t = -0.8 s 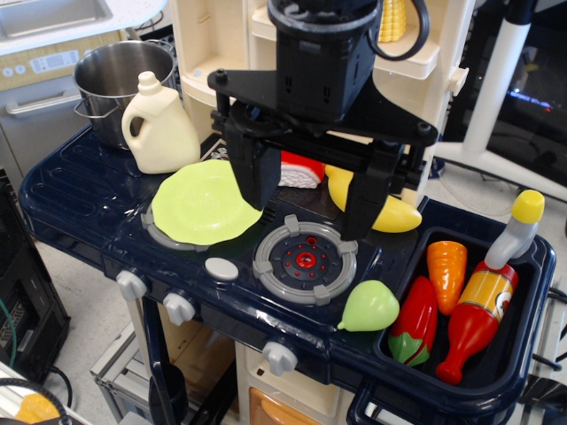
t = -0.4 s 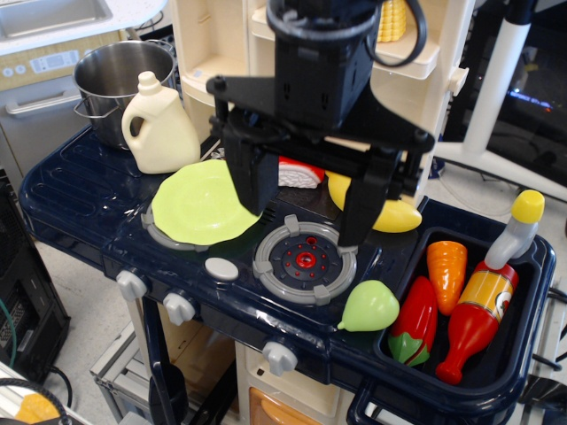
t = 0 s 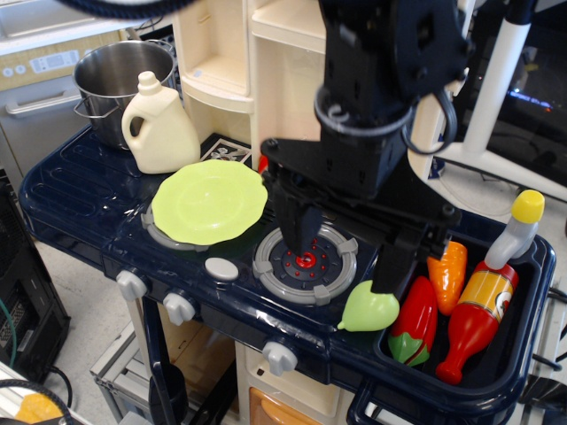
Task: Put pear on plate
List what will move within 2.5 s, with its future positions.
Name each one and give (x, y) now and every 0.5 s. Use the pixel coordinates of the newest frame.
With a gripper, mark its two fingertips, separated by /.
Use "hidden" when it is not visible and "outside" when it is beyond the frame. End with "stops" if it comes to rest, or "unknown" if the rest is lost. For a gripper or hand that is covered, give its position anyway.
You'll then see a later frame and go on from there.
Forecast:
light green toy pear: (369, 307) (369, 307) (369, 307) (369, 307) (319, 262) (233, 205)
black robot gripper: (299, 254)/(382, 292) (324, 271)/(390, 314) (332, 286)/(393, 327) (340, 302)/(396, 339) (294, 261)/(344, 294) (214, 203)/(255, 236)

